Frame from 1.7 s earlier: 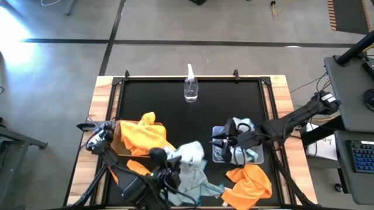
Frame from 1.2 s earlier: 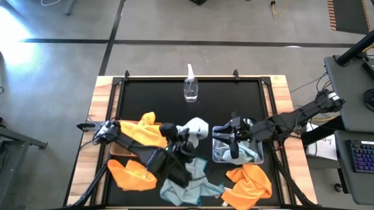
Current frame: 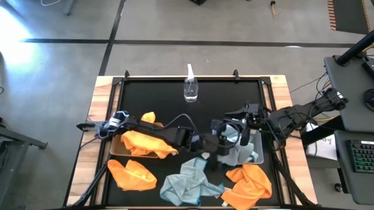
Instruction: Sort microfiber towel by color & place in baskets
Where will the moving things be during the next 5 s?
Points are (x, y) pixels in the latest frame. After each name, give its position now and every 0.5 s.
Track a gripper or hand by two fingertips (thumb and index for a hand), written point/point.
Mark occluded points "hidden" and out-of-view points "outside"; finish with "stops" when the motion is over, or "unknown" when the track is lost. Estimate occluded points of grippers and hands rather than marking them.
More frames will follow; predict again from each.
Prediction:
robot's left gripper: (235, 141)/(235, 142) (237, 133)/(237, 133) (234, 134)/(233, 137) (227, 133)/(226, 142) (206, 136)/(203, 145) (195, 133)/(194, 143) (170, 130)/(172, 140) (159, 131)/(160, 141) (159, 127)/(160, 137) stops
robot's right gripper: (223, 121)/(224, 117) (222, 122)/(223, 117) (222, 123)/(223, 119) (223, 123)/(224, 118) (226, 121)/(227, 117) (228, 123)/(229, 119) (227, 124)/(229, 120) (222, 138)/(223, 134) (227, 149)/(229, 146) (228, 170)/(231, 167) (241, 191)/(245, 188)

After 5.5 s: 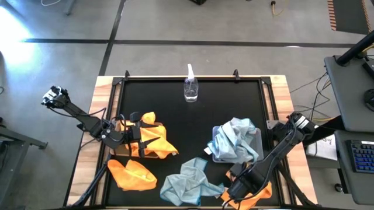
orange towel: (248, 186) (248, 186) (248, 186) (244, 185) (227, 179) (210, 172) (190, 159) (165, 135) (153, 137) (148, 138) (147, 141)
robot's left gripper: (159, 126)/(160, 136) (159, 126)/(160, 136) (159, 126)/(160, 136) (159, 126)/(160, 136) (159, 126)/(161, 136) (159, 126)/(161, 136) (159, 126)/(161, 136) (152, 120)/(153, 130) (140, 110)/(141, 120) (134, 106)/(136, 116) (134, 106)/(136, 116)
robot's right gripper: (246, 189)/(249, 185) (251, 181)/(254, 178) (248, 182)/(251, 178) (247, 182)/(249, 178) (243, 181)/(243, 181) (221, 177)/(221, 176) (194, 149)/(194, 149) (174, 131)/(174, 131) (158, 127)/(158, 127) (147, 130)/(148, 129) (146, 135)/(146, 135)

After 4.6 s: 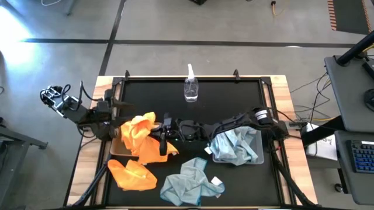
robot's left gripper: (134, 106)/(136, 116) (134, 106)/(136, 116) (135, 108)/(136, 118) (139, 117)/(139, 127) (151, 139)/(150, 149) (162, 157)/(161, 167) (164, 164)/(162, 175) stops
robot's right gripper: (147, 130)/(147, 130) (146, 135)/(146, 135) (146, 134)/(147, 130) (155, 144)/(155, 138) (189, 153)/(190, 148) (202, 168)/(204, 163) (203, 176)/(205, 172) (201, 179)/(202, 175) (200, 180)/(202, 175) stops

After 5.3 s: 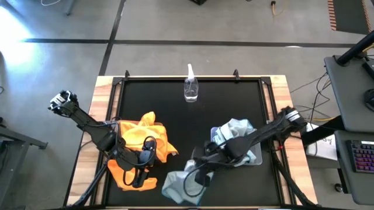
light blue towel: (188, 180) (197, 142) (211, 138) (221, 134) (224, 133) (226, 135) (228, 138) (230, 139) stops
robot's right gripper: (196, 167)/(196, 167) (200, 135)/(200, 135) (220, 123)/(220, 123) (231, 113)/(231, 113) (230, 115)/(230, 115) (236, 119)/(236, 119) (244, 126)/(244, 126) (243, 140)/(243, 140) (241, 143)/(244, 140) (237, 139)/(240, 134) (216, 138)/(218, 132)

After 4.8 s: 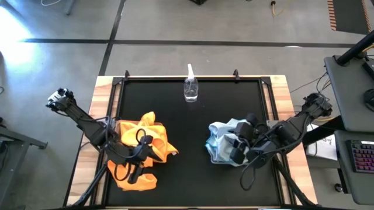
orange towel: (132, 176) (132, 176) (132, 176) (132, 176) (132, 176) (132, 176) (133, 176) (133, 179) (140, 171) (144, 153) (135, 139)
robot's left gripper: (162, 162)/(159, 172) (159, 155)/(156, 166) (150, 148)/(148, 158) (148, 163)/(148, 171) (145, 180)/(146, 188) (147, 178)/(147, 187) (148, 175)/(149, 183) (147, 183)/(147, 183) (141, 172)/(141, 173) (148, 149)/(148, 150) (136, 130)/(136, 130)
robot's right gripper: (226, 137)/(229, 131) (203, 139)/(205, 133) (199, 136)/(200, 131) (205, 138)/(207, 132) (208, 137)/(209, 132) (209, 141)/(210, 135) (210, 143)/(211, 138) (210, 144)/(211, 138) (210, 144)/(211, 138) (213, 148)/(214, 142) (214, 149)/(216, 143)

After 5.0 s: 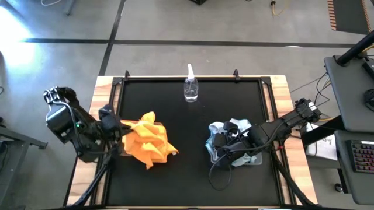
hand on the right: outside outside outside outside (54, 190)/(58, 197) (63, 158)/(68, 165) (66, 105)/(71, 111) (86, 71)/(89, 78) (92, 35)/(96, 43) outside outside
hand on the left: outside outside outside outside outside outside outside outside (22, 69)/(25, 75) (11, 76)/(15, 83) outside
robot's left gripper: (135, 129)/(135, 129) (123, 133)/(123, 133) (121, 135)/(121, 135) (120, 133)/(121, 136) (120, 132)/(123, 139) (136, 153)/(138, 160) (152, 174)/(150, 185) (152, 175)/(150, 187) (144, 181)/(141, 193) (140, 174)/(135, 185) (135, 165)/(130, 175)
robot's right gripper: (214, 149)/(216, 143) (214, 149)/(216, 143) (214, 149)/(216, 143) (214, 148)/(215, 142) (214, 148)/(215, 142) (216, 155)/(218, 150) (216, 161)/(218, 156) (215, 182)/(214, 175) (216, 185)/(215, 178) (215, 189)/(214, 182) (227, 179)/(225, 172)

